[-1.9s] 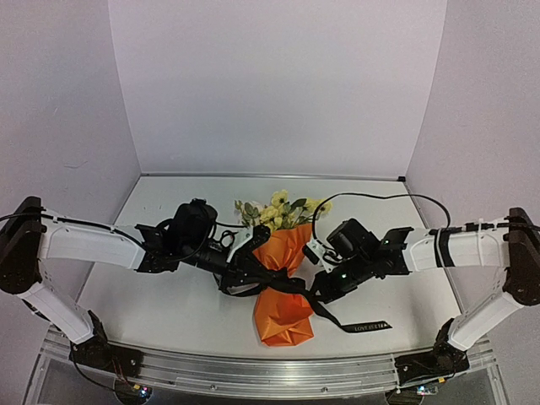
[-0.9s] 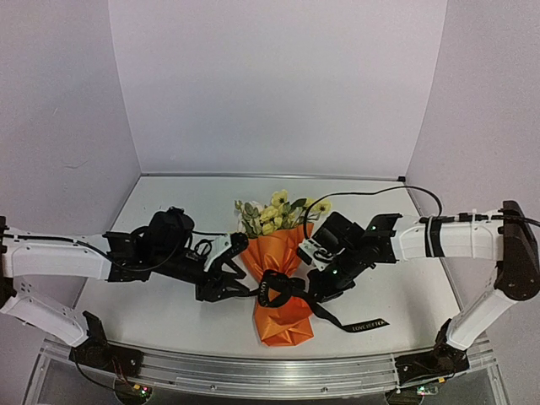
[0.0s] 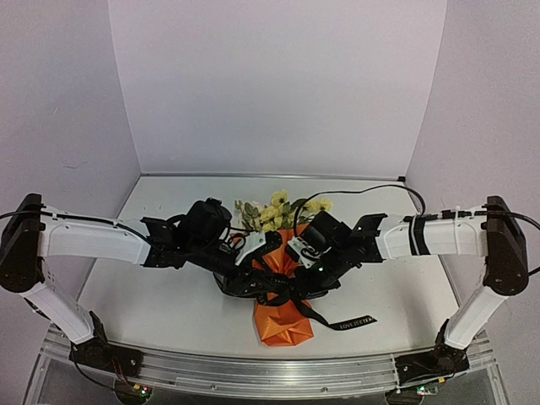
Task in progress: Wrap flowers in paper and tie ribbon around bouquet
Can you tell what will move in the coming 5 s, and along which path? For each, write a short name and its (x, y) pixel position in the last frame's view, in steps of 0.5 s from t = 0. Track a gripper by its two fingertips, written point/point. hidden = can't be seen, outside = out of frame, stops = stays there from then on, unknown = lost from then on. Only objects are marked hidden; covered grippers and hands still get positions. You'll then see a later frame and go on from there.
black printed ribbon: (289, 292) (289, 293) (287, 293) (284, 290) (283, 290) (283, 290) (283, 290) (283, 289) (283, 288) (283, 286) (281, 282)
left gripper: (273, 274)/(278, 289) (273, 303)/(272, 311) (262, 299)/(259, 302) (245, 302)/(243, 304) (243, 298)/(241, 301) (253, 280)/(251, 283) (271, 258)/(268, 261) (274, 269)/(272, 272) (273, 275)/(268, 278) (276, 273)/(267, 280) (278, 270)/(269, 281)
right gripper: (290, 292)/(294, 296) (289, 292)/(293, 296) (290, 292)/(294, 296) (299, 292)/(302, 297) (300, 292)/(303, 297) (298, 292)/(302, 297) (295, 292)/(298, 297) (294, 291)/(298, 296) (294, 290)/(298, 295) (293, 286)/(296, 291) (286, 279)/(289, 284)

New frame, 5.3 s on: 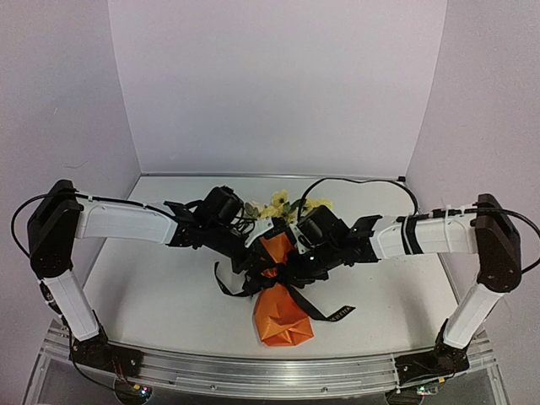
left gripper: (279, 267)/(270, 280) (275, 268)/(270, 275) (273, 266)/(271, 270) (274, 262)/(272, 265) (273, 262)/(270, 265) (272, 267)/(269, 271) (271, 265)/(269, 272) (268, 251)/(266, 262) (264, 247)/(262, 251) (267, 254)/(264, 259) (269, 260)/(266, 266)
right gripper: (282, 274)/(284, 279) (276, 270)/(278, 275) (272, 270)/(273, 275) (265, 273)/(267, 278) (263, 269)/(265, 274) (267, 269)/(268, 274) stops

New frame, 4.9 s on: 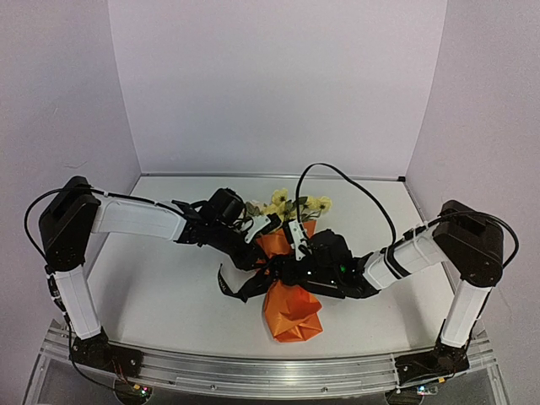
left gripper: (269, 261)/(266, 266) (271, 259)/(267, 265) (269, 262)/(266, 268) (265, 262)/(263, 267) (264, 261)/(262, 264) (264, 264)/(262, 268) (263, 264)/(260, 270) (262, 263)/(260, 267) (272, 253)/(270, 257) (282, 250)/(280, 253) (288, 253)/(286, 256)
right gripper: (269, 267)/(270, 273) (268, 267)/(269, 272) (266, 267)/(267, 272) (266, 267)/(267, 272) (266, 267)/(267, 272) (265, 266)/(266, 271) (264, 266)/(265, 271) (267, 261)/(268, 271) (280, 254)/(278, 275) (287, 257)/(283, 277) (287, 265)/(282, 277)

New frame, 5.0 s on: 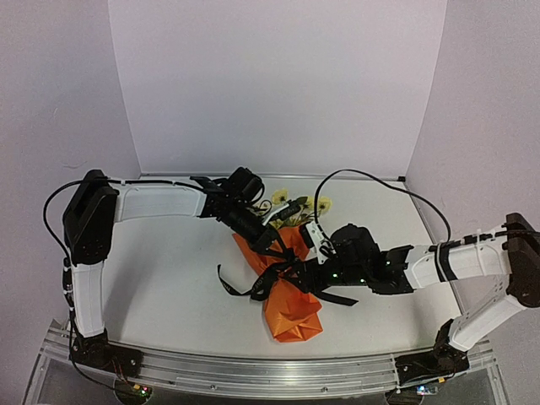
black printed ribbon: (283, 274) (288, 273) (292, 272) (295, 272) (296, 274) (296, 275) (295, 275) (294, 274) (294, 274) stops
left gripper: (288, 253)/(285, 256) (297, 248)/(295, 252) (307, 247)/(305, 250) (304, 239)/(302, 242) (298, 244)/(296, 248) (293, 245)/(291, 249) (290, 243)/(288, 247) (287, 241)/(284, 245) (285, 241)/(283, 244) (284, 242)/(282, 245) (277, 245)/(275, 248)
right gripper: (287, 265)/(282, 277) (293, 262)/(286, 278) (295, 263)/(290, 278) (297, 267)/(295, 279) (310, 279)/(311, 287) (315, 283)/(317, 289) (314, 280)/(317, 287) (314, 278)/(317, 285) (313, 276)/(316, 283) (311, 276)/(314, 283) (315, 279)/(318, 284)

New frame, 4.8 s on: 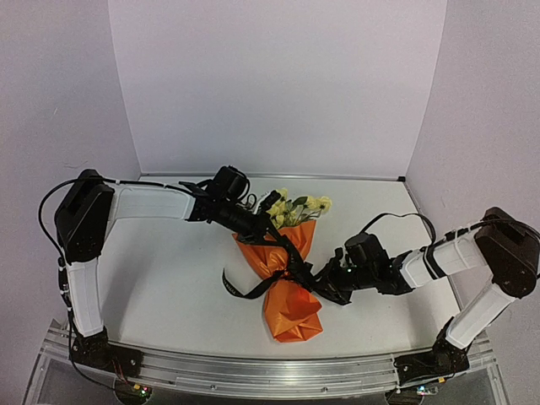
black printed ribbon: (292, 273) (285, 273) (280, 274) stops
left gripper: (283, 241)/(280, 245) (266, 251)/(263, 255) (252, 253)/(250, 256) (246, 253)/(243, 256) (242, 250)/(240, 254) (238, 253)/(237, 256) (240, 246)/(238, 250) (245, 246)/(236, 255) (250, 246)/(240, 258) (257, 248)/(247, 261) (257, 250)/(249, 258)
right gripper: (310, 278)/(314, 285) (323, 279)/(327, 283) (309, 272)/(313, 276) (292, 263)/(296, 267) (313, 268)/(317, 272) (327, 275)/(331, 280) (321, 273)/(325, 278) (319, 276)/(322, 280) stops

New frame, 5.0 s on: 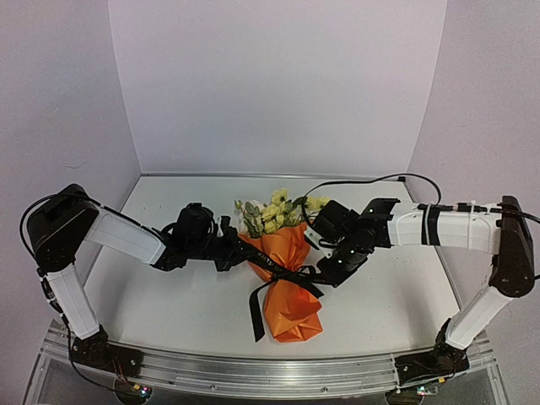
left gripper: (257, 251)/(249, 257) (253, 244)/(247, 250) (246, 246)/(241, 253) (238, 250)/(235, 255) (239, 256)/(236, 262) (232, 261)/(230, 270) (239, 256)/(237, 263) (251, 253)/(248, 257) (256, 261)/(251, 266) stops

